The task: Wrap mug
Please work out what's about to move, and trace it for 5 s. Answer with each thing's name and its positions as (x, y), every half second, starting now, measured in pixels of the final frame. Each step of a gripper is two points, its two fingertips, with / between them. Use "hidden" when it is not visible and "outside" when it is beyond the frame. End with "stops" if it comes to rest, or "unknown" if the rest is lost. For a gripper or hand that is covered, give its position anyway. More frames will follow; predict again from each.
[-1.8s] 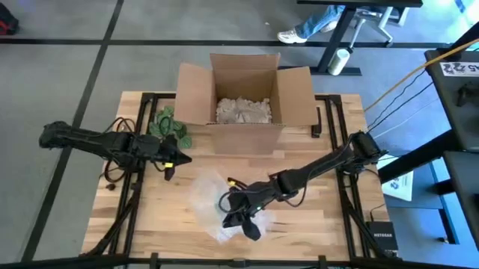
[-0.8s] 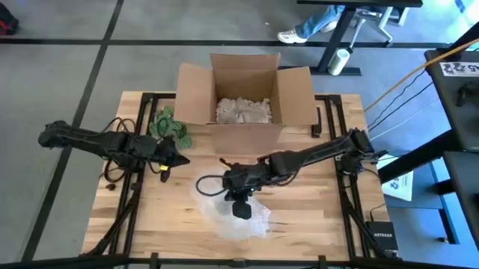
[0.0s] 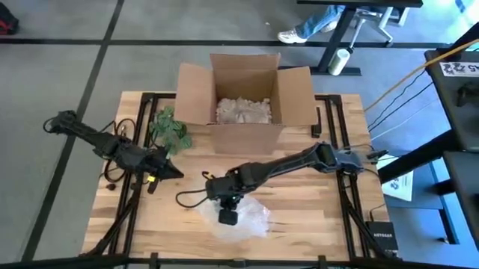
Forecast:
left gripper: (183, 177)/(183, 175) (190, 203)/(190, 200) (197, 207)/(199, 200) (201, 208)/(201, 199) (199, 211)/(201, 206) (198, 223)/(199, 220) (192, 210)/(192, 207) (196, 207)/(196, 204) (203, 208)/(203, 205) (210, 208)/(210, 205) (210, 210)/(210, 207)

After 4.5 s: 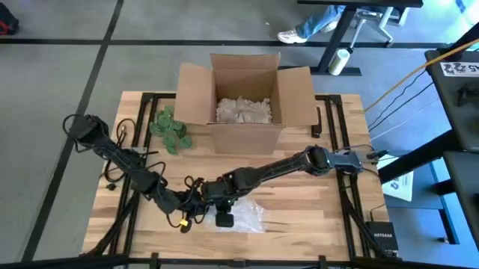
right gripper: (216, 208)/(219, 209) (220, 199)/(224, 204) (238, 195)/(242, 204) (262, 200)/(265, 211) (275, 214)/(274, 221) (274, 217)/(273, 225) (269, 216)/(268, 225) (258, 213)/(257, 222) (243, 211)/(243, 216) (232, 208)/(232, 211) (233, 207)/(233, 210)

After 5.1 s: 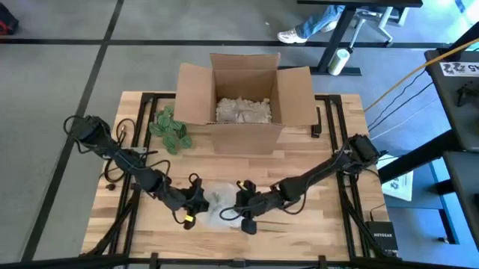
bubble wrap sheet: (223, 206) (225, 206) (227, 205) (228, 205) (229, 205) (228, 204) (231, 204) (235, 203) (242, 201) stops
left gripper: (210, 206)/(210, 203) (210, 205)/(210, 203) (210, 205)/(210, 202) (210, 205)/(210, 202) (210, 205)/(210, 202) (210, 205)/(210, 202) (214, 208)/(214, 205) (219, 207)/(219, 204) (231, 204)/(231, 202) (240, 203)/(240, 200) (242, 203)/(242, 200)
right gripper: (233, 207)/(234, 210) (238, 202)/(239, 205) (244, 197)/(245, 200) (249, 196)/(250, 199) (250, 195)/(251, 198) (238, 197)/(239, 200) (231, 195)/(232, 200) (230, 193)/(231, 198) (236, 190)/(237, 193) (246, 184)/(247, 187) (252, 183)/(254, 186)

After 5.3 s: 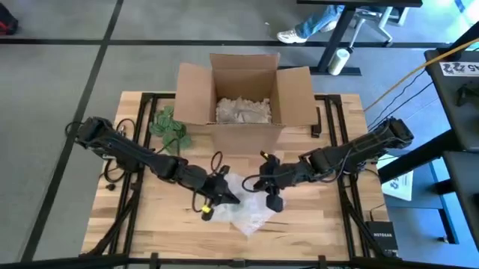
left gripper: (239, 203)/(239, 200) (219, 194)/(219, 192) (211, 198)/(211, 196) (203, 203)/(203, 201) (196, 208)/(196, 206) (197, 208)/(197, 206) (213, 217)/(212, 214) (217, 214)/(213, 210) (214, 215)/(210, 209) (215, 216)/(213, 209) (222, 213)/(220, 208)
right gripper: (253, 186)/(254, 189) (244, 200)/(244, 209) (238, 199)/(240, 208) (232, 198)/(237, 205) (227, 196)/(233, 203) (223, 203)/(226, 205) (222, 202)/(225, 204) stops

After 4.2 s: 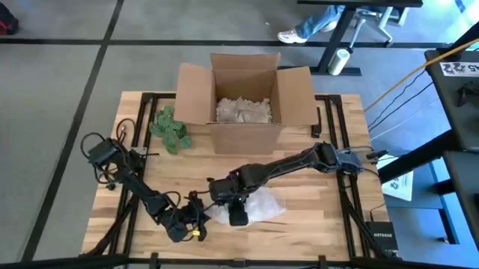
bubble wrap sheet: (244, 202) (244, 203) (245, 203) (245, 204) (243, 203) (241, 203) (241, 203) (234, 200) (236, 201) (244, 203) (244, 203)
left gripper: (212, 217)/(209, 209) (218, 215)/(216, 209) (224, 212)/(223, 208) (229, 209)/(228, 206) (228, 208)/(228, 206) (227, 211)/(226, 208) (226, 211)/(225, 209) (226, 210)/(225, 207) (227, 209)/(226, 207) stops
right gripper: (218, 203)/(221, 205) (218, 202)/(221, 204) (219, 202)/(222, 204) (219, 202)/(222, 204) (224, 196)/(229, 201) (235, 203)/(239, 211) (259, 228)/(263, 238) (241, 216)/(243, 221) (245, 209)/(246, 211) (276, 213)/(277, 215) (290, 216)/(291, 221)

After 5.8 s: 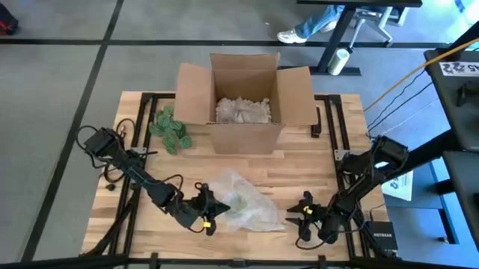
bubble wrap sheet: (242, 203) (242, 203) (240, 203) (237, 201) (234, 201) (231, 201) stops
left gripper: (231, 208)/(230, 206) (231, 208)/(231, 205) (231, 208)/(231, 205) (231, 209)/(230, 207) (227, 211)/(226, 208) (228, 212)/(226, 209) (221, 208)/(219, 200) (210, 199)/(208, 183) (206, 191)/(205, 171) (209, 183)/(210, 174) (215, 176)/(217, 173)
right gripper: (287, 210)/(285, 219) (283, 214)/(283, 217) (275, 216)/(277, 218) (260, 208)/(257, 211) (243, 211)/(244, 214) (237, 206)/(238, 209) (233, 205)/(234, 208) (230, 208)/(232, 210) (229, 210)/(231, 212) (229, 212)/(231, 214) (229, 214)/(231, 217)

